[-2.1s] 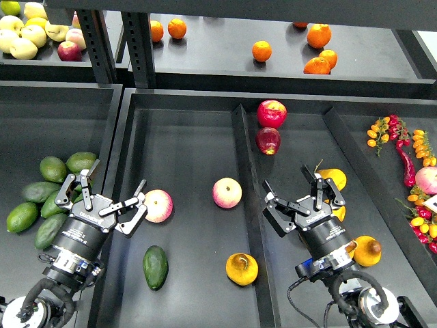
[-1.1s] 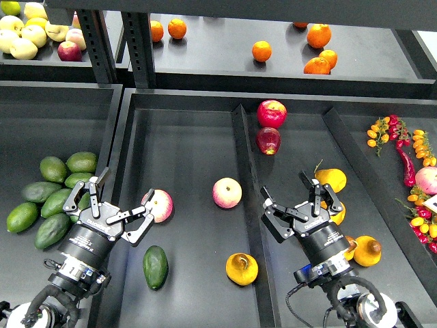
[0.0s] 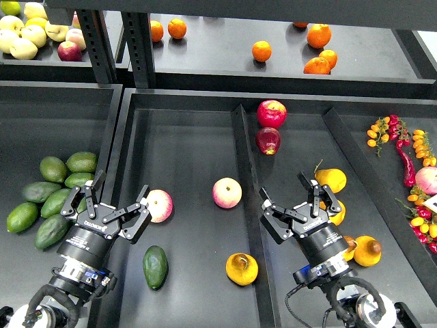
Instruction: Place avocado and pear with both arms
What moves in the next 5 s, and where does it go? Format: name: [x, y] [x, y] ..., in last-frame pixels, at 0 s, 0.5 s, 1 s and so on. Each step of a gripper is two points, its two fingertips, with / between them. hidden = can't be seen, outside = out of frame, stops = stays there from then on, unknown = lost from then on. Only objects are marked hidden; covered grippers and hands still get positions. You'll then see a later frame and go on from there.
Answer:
robot's left gripper: [110, 173]/[150, 188] [123, 177]/[161, 197] [154, 171]/[187, 202] [187, 163]/[193, 208] [193, 188]/[173, 221] [170, 247]/[135, 260] [169, 260]/[133, 270] [163, 254]/[128, 263] [164, 249]/[129, 256] [164, 254]/[130, 261] [166, 259]/[134, 265]
robot's right gripper: [295, 181]/[262, 194] [293, 181]/[260, 194] [293, 180]/[260, 194] [301, 175]/[267, 188] [307, 167]/[273, 179] [306, 155]/[272, 167] [307, 155]/[272, 167] [307, 154]/[272, 166] [306, 153]/[272, 165] stops

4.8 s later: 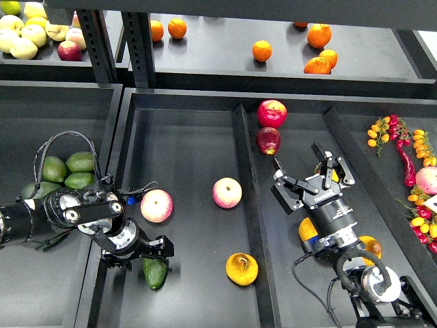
dark green avocado: [155, 267] [155, 267] [153, 268] [137, 213] [111, 168] [73, 192] [61, 211] stops
robot's left gripper: [162, 258]/[128, 265] [164, 259]/[135, 264] [154, 261]/[145, 263] [166, 215]/[159, 218] [110, 159]/[102, 164] [65, 182]/[56, 188] [62, 204]/[49, 213] [69, 198]/[38, 219] [62, 159]/[36, 187] [105, 131]/[106, 169] [163, 152]/[182, 187]
robot's right gripper: [308, 151]/[273, 163] [309, 151]/[274, 164] [308, 152]/[273, 164] [308, 152]/[274, 165] [309, 152]/[274, 164] [316, 148]/[281, 159] [317, 149]/[281, 160] [316, 150]/[281, 161] [315, 150]/[280, 162] [309, 155]/[275, 167] [307, 162]/[273, 173]

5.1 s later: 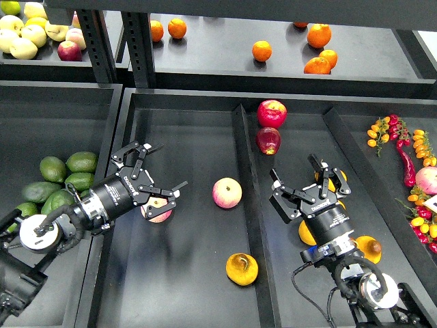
yellow pear: [242, 269] [242, 269] [242, 269] [242, 269] [242, 269] [242, 269] [242, 269] [242, 269] [239, 270] [243, 262] [267, 261]
robot's left gripper: [167, 149]/[189, 184] [150, 146]/[181, 177] [132, 157]/[165, 186] [125, 154]/[159, 181] [121, 152]/[156, 180] [121, 155]/[156, 183] [123, 153]/[158, 182] [123, 154]/[159, 183] [123, 157]/[158, 185] stops
robot's right gripper: [304, 164]/[270, 176] [281, 175]/[249, 191] [251, 166]/[223, 193] [254, 191]/[242, 229] [255, 225]/[253, 264] [251, 240]/[250, 278] [247, 250]/[247, 282] [245, 256]/[245, 277] [242, 258]/[242, 275] [243, 255]/[243, 266] [251, 216]/[249, 225]

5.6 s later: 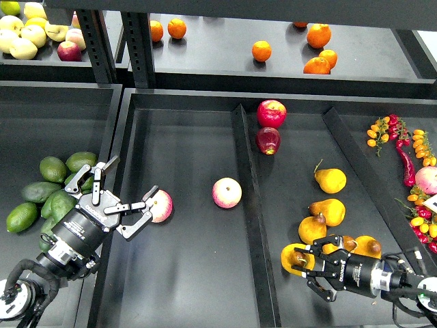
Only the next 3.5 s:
yellow pear: [298, 260] [307, 270] [311, 272] [315, 275] stops
robot's left gripper: [124, 160]/[159, 189] [124, 163]/[159, 191] [124, 163]/[159, 191] [124, 164]/[159, 192] [123, 165]/[158, 193] [125, 166]/[159, 194] [127, 169]/[161, 197] [121, 179]/[155, 206]
robot's right gripper: [302, 252]/[300, 262] [318, 268]/[316, 280] [327, 259]/[321, 293] [336, 226]/[329, 262] [302, 147]/[278, 177] [275, 162]/[247, 185] [267, 207]/[239, 226] [258, 181]/[228, 204]

